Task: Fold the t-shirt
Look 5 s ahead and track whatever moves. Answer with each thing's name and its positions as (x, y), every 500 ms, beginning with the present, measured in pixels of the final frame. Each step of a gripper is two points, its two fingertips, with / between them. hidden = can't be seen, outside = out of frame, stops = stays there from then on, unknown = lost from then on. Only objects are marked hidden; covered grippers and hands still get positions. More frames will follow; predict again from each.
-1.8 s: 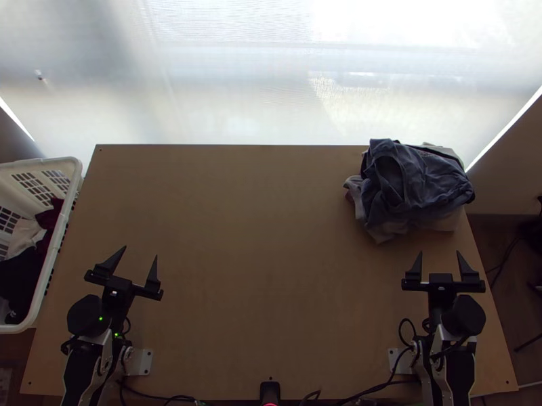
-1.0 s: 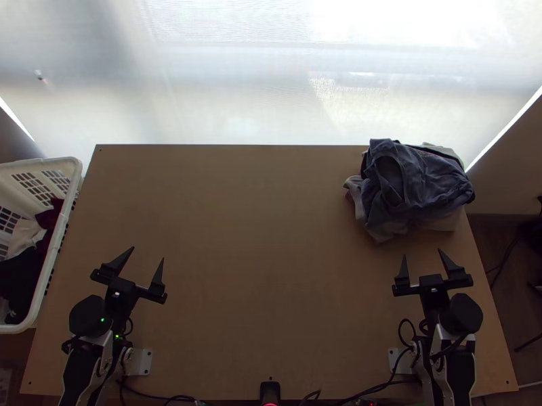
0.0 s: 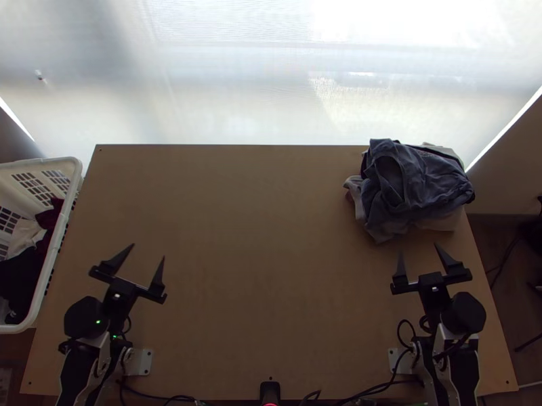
black t-shirt: (17, 279) (17, 279) (17, 279) (17, 279) (17, 279) (16, 274) (33, 248) (100, 211) (207, 244) (227, 259) (227, 259)
robot's left gripper: (138, 245)/(169, 260) (40, 212)/(78, 208) outside outside/(7, 268) (5, 277)/(25, 273) (22, 273)/(22, 273) (3, 229)/(3, 229) (108, 171)/(108, 171) (262, 245)/(262, 245) (294, 236)/(308, 268) (197, 209)/(216, 234)
robot's right gripper: (396, 252)/(432, 242) (419, 220)/(461, 212) (409, 198)/(453, 187) (382, 216)/(422, 193) (373, 220)/(412, 196) (371, 221)/(408, 197) (363, 219)/(400, 194) (382, 223)/(419, 202) (405, 241)/(444, 228) (406, 250)/(444, 240) (351, 273)/(379, 252)

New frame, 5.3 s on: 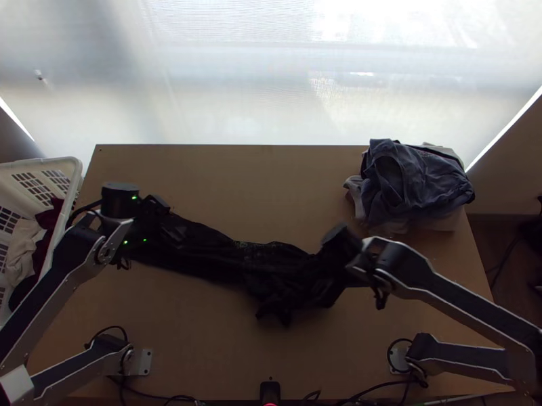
black t-shirt: (227, 259) (227, 259) (227, 259) (227, 259) (227, 259) (225, 258) (224, 244) (224, 223) (218, 241) (219, 244) (220, 237)
robot's left gripper: (162, 210)/(185, 231) (128, 220)/(144, 246) (132, 220)/(136, 249) (134, 204)/(136, 232) (141, 212)/(141, 235) (138, 222)/(138, 222) (113, 192)/(113, 192) (64, 166)/(64, 166) (54, 187)/(54, 187) (103, 207)/(103, 207) (126, 177)/(126, 177)
robot's right gripper: (313, 291)/(334, 264) (286, 305)/(304, 277) (281, 307)/(299, 279) (289, 312)/(307, 286) (286, 311)/(303, 287) (288, 294)/(289, 293) (299, 263)/(299, 262) (355, 208)/(355, 208) (367, 244)/(367, 244) (352, 246)/(352, 246) (338, 214)/(339, 213)

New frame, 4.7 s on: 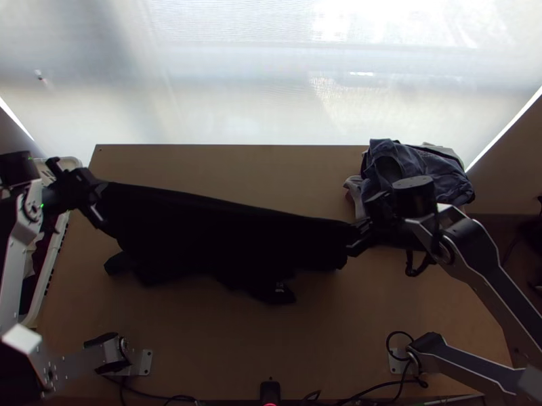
black t-shirt: (219, 238) (221, 237) (222, 237) (222, 237) (222, 237) (222, 237) (222, 237) (221, 238) (220, 241) (218, 250) (218, 255)
robot's left gripper: (110, 187)/(110, 187) (139, 184)/(139, 184) (129, 164)/(144, 187) (158, 217)/(163, 244) (156, 239)/(157, 266) (153, 231)/(155, 255) (154, 242)/(156, 257) (153, 244)/(153, 244) (136, 248)/(136, 248) (137, 280)/(137, 280) (141, 272)/(147, 301)
robot's right gripper: (345, 230)/(345, 229) (335, 210)/(335, 210) (326, 207)/(327, 207) (324, 211)/(324, 211) (325, 213)/(325, 213) (326, 214)/(326, 214) (326, 214)/(326, 214) (326, 214)/(326, 214) (322, 214)/(323, 214) (322, 216)/(322, 216) (320, 221)/(320, 221)

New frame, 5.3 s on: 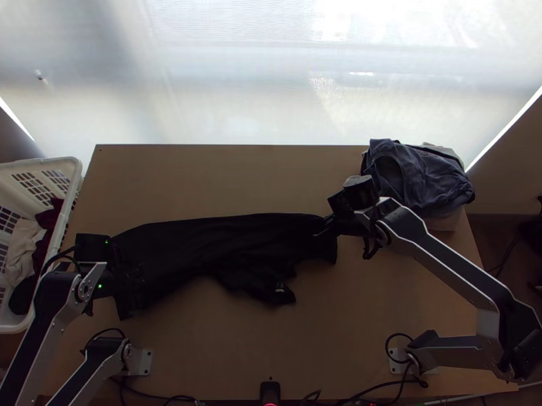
black t-shirt: (218, 255) (218, 255) (218, 255) (218, 255) (218, 255) (218, 255) (217, 256) (216, 259) (223, 262) (241, 268) (254, 282)
robot's left gripper: (137, 265)/(144, 295) (132, 259)/(140, 290) (138, 267)/(145, 298) (140, 263)/(148, 292) (141, 266)/(149, 294) (144, 274)/(147, 285) (138, 275)/(138, 275) (108, 248)/(108, 248) (78, 226)/(78, 226) (39, 236)/(39, 236) outside
robot's right gripper: (319, 222)/(320, 222) (318, 222)/(318, 222) (316, 222)/(317, 221) (316, 222)/(316, 221) (316, 221)/(316, 221) (315, 221)/(315, 220) (316, 221)/(316, 221) (329, 243)/(330, 243) (380, 223)/(381, 223) (440, 239)/(441, 239) (494, 231)/(494, 230)

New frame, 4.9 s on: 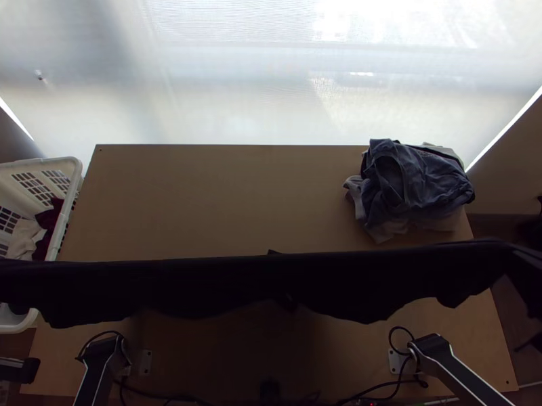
black t-shirt: (256, 284) (247, 273) (229, 258) (218, 234) (223, 223) (229, 226) (230, 239) (231, 245) (231, 248) stops
robot's left gripper: outside outside outside (29, 140)/(29, 140) (88, 135)/(88, 135) (118, 142)/(118, 142) (132, 169)/(132, 169) (130, 186)/(130, 186) (129, 202)/(129, 202) (130, 212)/(130, 212) (130, 219)/(142, 228)
robot's right gripper: (487, 240)/(488, 239) (524, 208)/(524, 208) (466, 182)/(466, 182) (362, 152)/(362, 152) (338, 134)/(338, 134) (336, 136)/(336, 136) (330, 163)/(330, 163) (334, 181)/(335, 181) (329, 198)/(329, 198) (331, 210)/(331, 209) (331, 218)/(334, 217)

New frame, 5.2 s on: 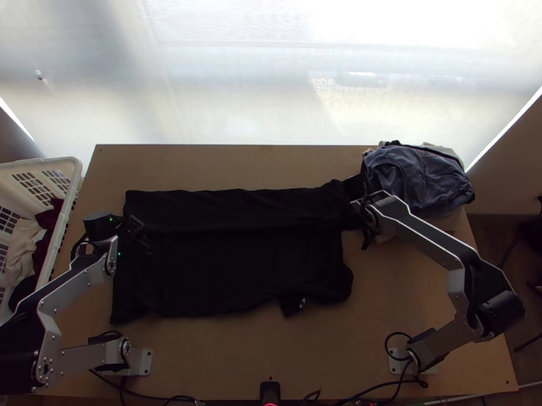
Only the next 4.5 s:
robot's left gripper: (126, 219)/(146, 235) (114, 223)/(137, 241) (130, 265)/(146, 293) (147, 287)/(154, 318) (161, 297)/(161, 330) (170, 291)/(169, 323) (173, 301)/(170, 332) (171, 301)/(168, 331) (169, 307)/(169, 320) (169, 311)/(169, 323)
robot's right gripper: (328, 225)/(338, 221) (320, 245)/(345, 234) (331, 281)/(352, 260) (341, 312)/(357, 284) (344, 318)/(358, 289) (342, 315)/(356, 286) (338, 312)/(353, 285) (326, 307)/(341, 281) (321, 297)/(329, 283) (321, 289)/(321, 288)

